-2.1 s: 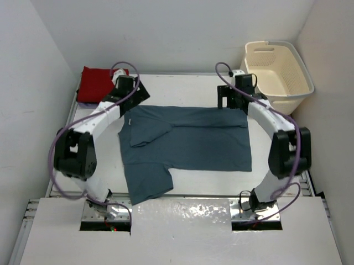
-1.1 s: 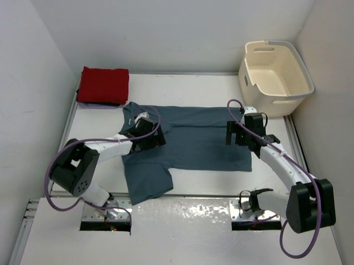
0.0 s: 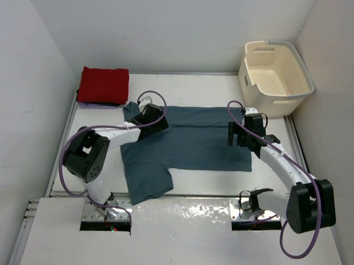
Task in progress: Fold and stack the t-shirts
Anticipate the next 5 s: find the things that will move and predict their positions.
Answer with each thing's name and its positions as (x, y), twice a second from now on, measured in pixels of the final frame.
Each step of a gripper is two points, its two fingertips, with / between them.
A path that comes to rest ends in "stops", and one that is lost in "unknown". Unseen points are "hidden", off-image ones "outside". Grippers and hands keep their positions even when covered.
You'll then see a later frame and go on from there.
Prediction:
robot's left gripper: (152, 128)/(165, 124) (157, 129)/(158, 129) (151, 125)/(152, 125) (151, 111)/(152, 110) (139, 111)/(150, 105) (140, 113)/(149, 109) (149, 111)/(149, 111) (145, 118)/(146, 117) (142, 117)/(143, 117) (140, 117)/(147, 114) (143, 116)/(144, 116)
robot's right gripper: (229, 140)/(249, 140) (230, 140)/(250, 140) (231, 140)/(251, 140) (228, 141)/(247, 139) (192, 138)/(207, 126) (160, 132)/(170, 119) (160, 126)/(164, 121) (163, 130)/(165, 128) (160, 133)/(163, 129) (156, 131)/(160, 126) (151, 138)/(156, 132)

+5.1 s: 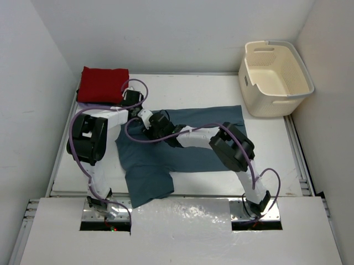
dark teal t-shirt: (175, 146) (175, 146) (175, 146) (175, 146) (175, 146) (176, 143) (175, 133) stops
robot's left gripper: (143, 117)/(144, 116) (142, 116)/(143, 115) (136, 122)/(147, 117) (134, 122)/(146, 116) (137, 124)/(149, 119) (143, 116)/(154, 111) (146, 104)/(157, 99) (132, 107)/(150, 99) (119, 173)/(135, 160) (124, 184)/(134, 174) (130, 178)/(131, 177)
robot's right gripper: (150, 136)/(155, 130) (155, 129)/(155, 129) (153, 134)/(153, 134) (166, 156)/(168, 151) (167, 144)/(179, 130) (208, 122)/(225, 118) (213, 111)/(229, 109) (216, 111)/(235, 109) (226, 142)/(245, 143) (227, 143)/(246, 145) (231, 149)/(251, 153)

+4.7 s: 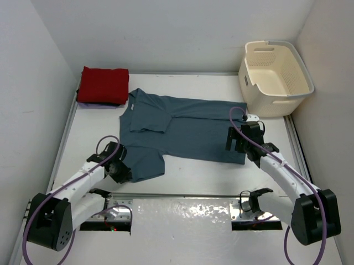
dark teal t-shirt: (175, 131) (175, 131) (176, 130) (176, 130) (177, 128) (180, 122) (182, 117) stops
robot's left gripper: (129, 179)/(131, 178) (130, 176)/(131, 175) (136, 168)/(137, 168) (136, 165)/(137, 164) (139, 152)/(140, 151) (143, 120)/(144, 119) (142, 98)/(143, 98) (139, 90)/(140, 90) (139, 90)/(150, 84) (135, 95)/(150, 86) (139, 117)/(154, 109)
robot's right gripper: (228, 144)/(248, 146) (232, 156)/(251, 160) (233, 159)/(247, 164) (235, 158)/(240, 160) (239, 157)/(239, 157) (239, 138)/(240, 138) (245, 127)/(245, 127) (244, 118)/(245, 118) (237, 112)/(246, 114) (230, 106)/(249, 109) (218, 118)/(237, 118)

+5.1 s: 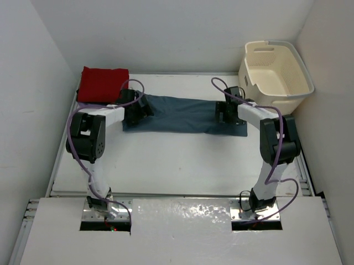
dark teal t-shirt: (182, 115) (185, 112) (193, 111) (185, 128) stops
robot's left gripper: (138, 122)/(153, 114) (139, 113)/(153, 105) (156, 88)/(168, 82) (171, 81)/(180, 75) (170, 78)/(179, 71) (155, 32)/(170, 26) (158, 138)/(176, 134) (158, 185)/(173, 187) (165, 187)/(169, 188) (168, 186)/(169, 186) (170, 179)/(171, 179)
robot's right gripper: (219, 123)/(237, 124) (224, 129)/(240, 133) (192, 162)/(208, 157) (161, 194)/(170, 181) (161, 191)/(169, 175) (181, 170)/(197, 158) (206, 172)/(225, 167) (203, 186)/(220, 181) (199, 183)/(212, 180) (204, 182)/(209, 181) (207, 177)/(208, 177)

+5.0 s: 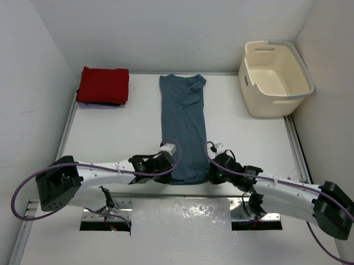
dark teal t-shirt: (185, 129) (184, 126) (184, 128) (184, 128) (183, 119) (183, 112) (183, 109) stops
robot's left gripper: (170, 179)/(171, 179) (170, 162)/(171, 162) (165, 181)/(173, 184) (167, 182)/(168, 182) (170, 153)/(171, 153) (165, 120)/(166, 120) (164, 110)/(165, 110) (165, 107)/(166, 107) (155, 105)/(171, 104) (163, 106)/(179, 106) (172, 107)/(186, 107)
robot's right gripper: (207, 177)/(208, 177) (203, 158)/(204, 158) (203, 169)/(203, 169) (201, 169)/(201, 169) (203, 149)/(204, 149) (203, 121)/(204, 121) (199, 110)/(200, 109) (199, 107)/(200, 107) (191, 104)/(207, 103) (189, 117)/(204, 115) (183, 131)/(196, 129)

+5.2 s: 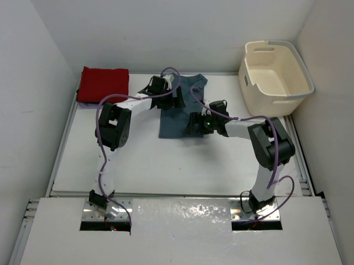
dark teal t-shirt: (183, 107) (183, 107) (183, 106) (183, 106) (183, 106) (186, 117) (185, 129) (184, 125) (183, 123) stops
robot's left gripper: (170, 107)/(184, 106) (161, 105)/(176, 104) (152, 135)/(168, 133) (161, 137)/(168, 136) (166, 135)/(167, 135) (166, 142)/(167, 142) (164, 149)/(165, 149) (164, 127)/(165, 127) (163, 109)/(164, 109) (164, 103)/(165, 102) (157, 95)/(173, 90)
robot's right gripper: (184, 133)/(197, 132) (190, 127)/(206, 125) (196, 135)/(212, 137) (197, 135)/(206, 138) (199, 134)/(203, 136) (203, 145)/(204, 145) (208, 156)/(208, 156) (207, 132)/(207, 132) (206, 114)/(206, 114) (204, 106)/(204, 106) (196, 99)/(212, 101)

